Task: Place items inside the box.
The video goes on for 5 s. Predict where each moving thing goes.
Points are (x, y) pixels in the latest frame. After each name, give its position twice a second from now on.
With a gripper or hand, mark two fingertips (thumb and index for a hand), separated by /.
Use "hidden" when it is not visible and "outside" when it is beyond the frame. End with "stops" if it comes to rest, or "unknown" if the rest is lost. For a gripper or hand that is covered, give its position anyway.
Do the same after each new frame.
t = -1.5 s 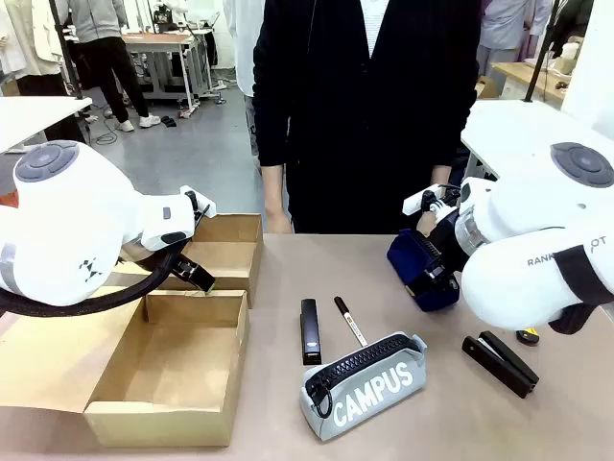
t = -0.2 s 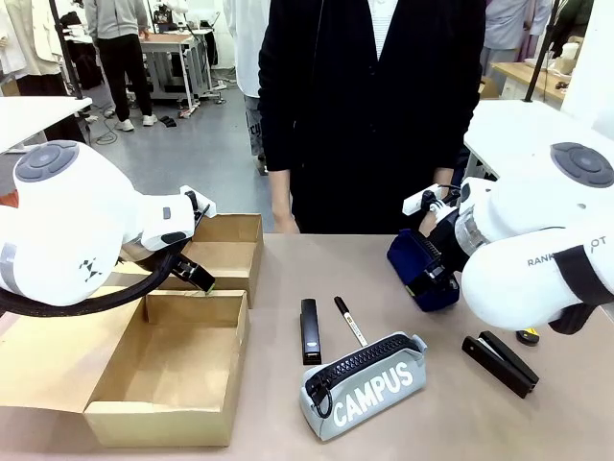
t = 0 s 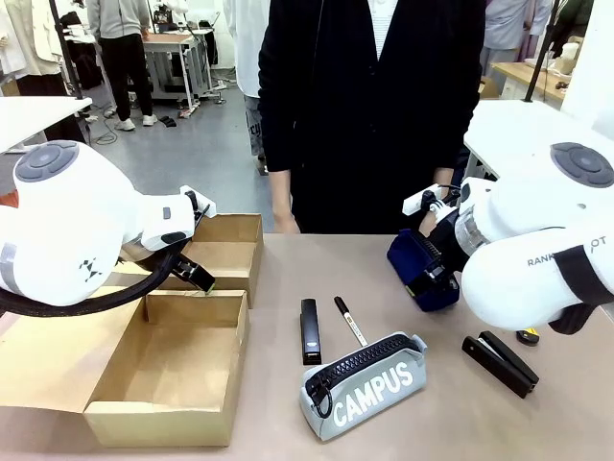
navy blue pencil case: (423, 270) (423, 270) (423, 270) (423, 270) (423, 270) (423, 270) (423, 270) (421, 263) (402, 236) (337, 207) (231, 201)
hand on the left: (298, 237)/(291, 250) (298, 237)/(290, 250) (298, 236)/(290, 250) (297, 236)/(289, 250) (297, 236)/(289, 250) (296, 236)/(288, 250) (293, 235)/(285, 249) (296, 233)/(288, 246) (325, 204)/(312, 221) (327, 168)/(309, 186) (238, 181)/(220, 176)
hand on the right: (418, 236)/(425, 249) (417, 236)/(424, 248) (417, 236)/(423, 248) (415, 236)/(422, 247) (414, 235)/(421, 247) (415, 230)/(420, 243) (423, 211)/(419, 222) (418, 263)/(453, 278) (412, 234)/(437, 247) (370, 193)/(387, 204) (318, 173)/(310, 190)
robot's left gripper: (210, 288)/(178, 267) (211, 282)/(177, 263) (146, 225)/(122, 231) outside outside outside stops
robot's right gripper: (441, 268)/(409, 290) (448, 262)/(413, 280) (531, 220)/(496, 201) outside outside outside outside/(596, 230) outside outside outside (559, 290)/(514, 291)

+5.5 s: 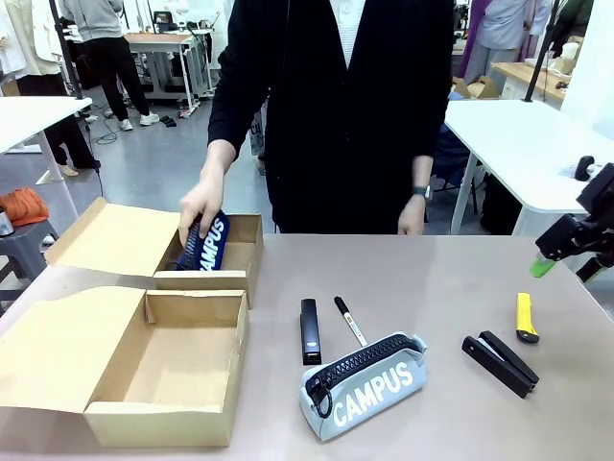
black stapler: (500, 363) (500, 363) (500, 363) (500, 363) (514, 357) (539, 346) (563, 336) (586, 315) (609, 288) (539, 276) (589, 281)
white marker with black cap: (351, 322) (351, 322) (351, 322) (351, 322) (351, 322) (351, 322) (351, 322) (351, 322) (351, 322) hidden (226, 231)
hand on the left: (202, 236)/(183, 245) (212, 230)/(178, 240) (225, 233)/(202, 244) (238, 236)/(226, 248) (262, 232)/(256, 245) (292, 224)/(289, 238) (323, 216)/(322, 231) (343, 257)/(348, 271) (358, 329)/(369, 342) (356, 292)/(366, 307) (235, 226)/(231, 238)
hand on the right: (400, 233)/(406, 244) (391, 236)/(398, 249) (389, 237)/(396, 249) (387, 237)/(393, 250) (388, 237)/(395, 249) (392, 237)/(399, 249) (396, 236)/(403, 248) (401, 235)/(408, 247) (407, 233)/(413, 245) (408, 234)/(413, 246) (404, 237)/(411, 250)
robot's right gripper: (580, 280)/(534, 273) (542, 321)/(503, 332) (499, 340)/(465, 353) (496, 345)/(461, 358) (481, 349)/(473, 352) (486, 345)/(471, 350) (512, 341)/(496, 341) outside/(606, 280) (605, 290)/(591, 270) (528, 272)/(515, 252) (574, 280)/(562, 258)

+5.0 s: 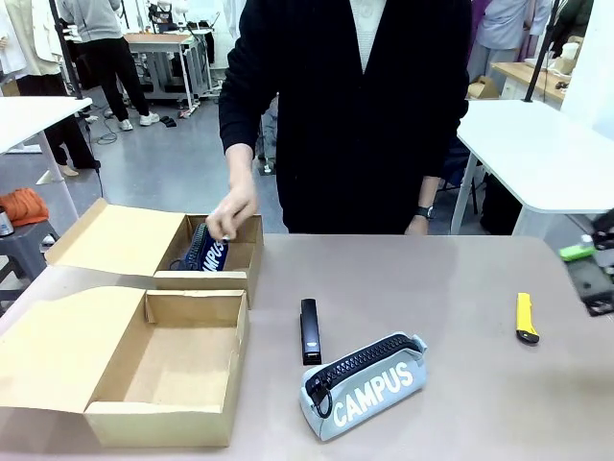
black stapler: (589, 281) (416, 274) (323, 358) (274, 360) (226, 362) (207, 360) (207, 355) stops
white marker with black cap: (226, 231) (228, 257) (227, 261) hidden hidden hidden hidden hidden hidden hidden hidden
hand on the left: (235, 226)/(231, 238) (244, 240)/(237, 255) (272, 211)/(257, 226) outside outside outside outside outside outside outside outside
hand on the right: (404, 237)/(411, 250) (400, 237)/(407, 250) outside outside outside outside outside outside (494, 290)/(515, 305) outside outside
robot's right gripper: (574, 280)/(562, 258) (400, 268)/(387, 247) (348, 334)/(329, 315) (314, 340)/(292, 326) (232, 332)/(208, 325) (213, 346)/(189, 340) (219, 334)/(188, 326) (233, 329)/(180, 316) (234, 336)/(179, 322) (313, 337)/(253, 333) (291, 343)/(231, 340)

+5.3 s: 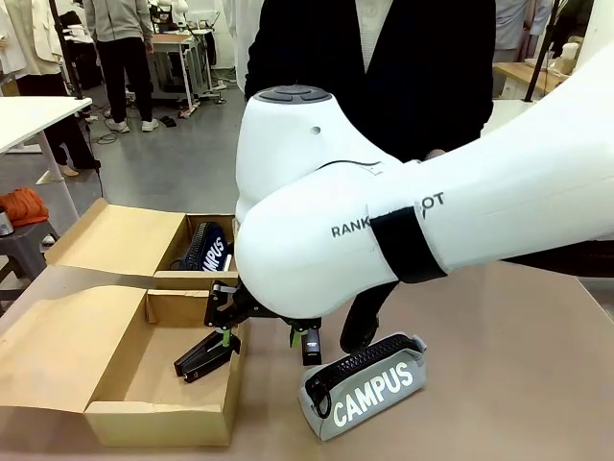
yellow utility knife: hidden (280, 200) (239, 225) (238, 245) (247, 259) stops
hand on the left: outside (285, 197)/(292, 211) (227, 228)/(236, 237) (236, 233)/(228, 243) (273, 222)/(254, 232) (275, 224)/(268, 233) (253, 237)/(245, 249) (261, 232)/(254, 243) (279, 223)/(274, 232) (305, 225)/(300, 239) (329, 299)/(318, 323)
hand on the right: outside (359, 191)/(352, 206) (391, 224)/(394, 236) (398, 234)/(404, 246) (396, 237)/(402, 248) (384, 237)/(391, 249) (381, 236)/(388, 249) (385, 237)/(391, 249) (388, 237)/(395, 249) (393, 237)/(400, 249) (404, 235)/(410, 246)
robot's right gripper: (291, 344)/(231, 341) (408, 346)/(353, 329) (566, 311)/(516, 269) outside (610, 306)/(600, 247) outside/(606, 246) outside/(606, 246) (588, 285)/(558, 243) (531, 259)/(493, 238) (461, 281)/(440, 298) (544, 243)/(548, 276)

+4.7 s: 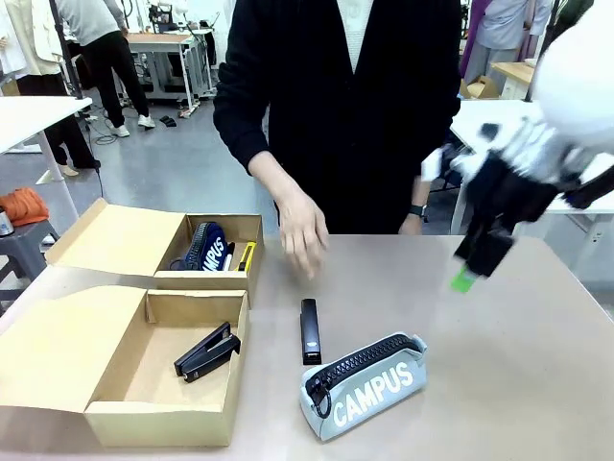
grey CAMPUS pencil case: (364, 385) (364, 385) (364, 385) (364, 385) (364, 385) (364, 385) (364, 385) (364, 386) (366, 389) (369, 382) (410, 374)
black stapler: (310, 331) (310, 331) (316, 303) (284, 283) (253, 263) (234, 251) stops
hand on the left: (325, 246)/(319, 270) (332, 335)/(317, 359) (331, 300)/(321, 328) (297, 282)/(286, 304) (263, 263)/(251, 279) (242, 254)/(229, 265) (240, 257)/(226, 268) (273, 218)/(264, 226) (291, 220)/(284, 226) (265, 232)/(257, 242) (249, 236)/(241, 249)
hand on the right: (399, 237)/(406, 249) (407, 233)/(413, 245) (408, 234)/(413, 246) outside outside outside outside outside outside outside (373, 237)/(380, 250)
robot's right gripper: (460, 263)/(454, 290) (570, 237)/(575, 270) (531, 252)/(537, 288) (489, 247)/(500, 288) (351, 301)/(382, 338) (350, 321)/(380, 356) (346, 376)/(377, 406) (355, 379)/(372, 397) (358, 379)/(372, 395) (364, 382)/(366, 384) (393, 368)/(393, 370)

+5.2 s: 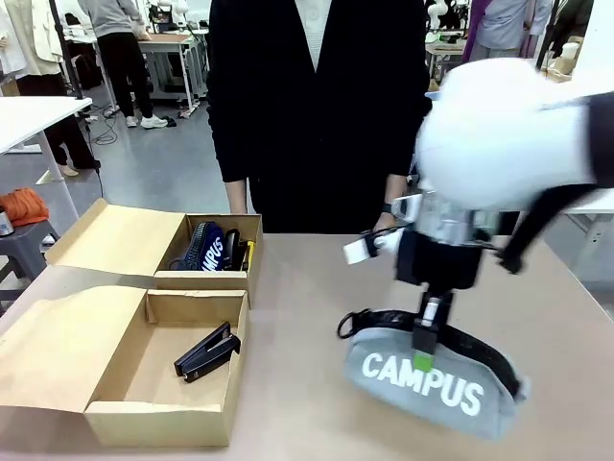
grey CAMPUS pencil case: (436, 372) (424, 363) (295, 321) (222, 337) (289, 343) (391, 381) (407, 381) (406, 381) (406, 381) (375, 362) (328, 332)
cardboard box with hinged lid: (161, 252) (161, 252) (161, 252) (161, 252) (161, 252) (181, 241) (207, 245) (208, 255) stops
hand on the left: (248, 237)/(240, 250) (248, 237)/(240, 250) (256, 236)/(248, 249) outside (153, 186)/(157, 209) (177, 163)/(170, 187) (235, 179)/(216, 187) (257, 209)/(247, 211) (264, 220)/(257, 227) (264, 234)/(256, 239) (252, 237)/(245, 250)
hand on the right: (373, 237)/(380, 250) (375, 237)/(382, 250) outside outside (128, 240)/(119, 275) (152, 221)/(135, 251) (213, 217)/(196, 237) (242, 249)/(247, 262) (276, 241)/(282, 250) (322, 212)/(328, 221) outside
robot's right gripper: (422, 367)/(421, 369) (437, 367)/(435, 369) (290, 305)/(286, 304) (220, 316)/(216, 315) (273, 325)/(269, 324) (400, 368)/(396, 366) (401, 372)/(397, 369) (401, 372)/(397, 370) (401, 372)/(397, 370) (399, 370)/(395, 368) (220, 280)/(217, 278)

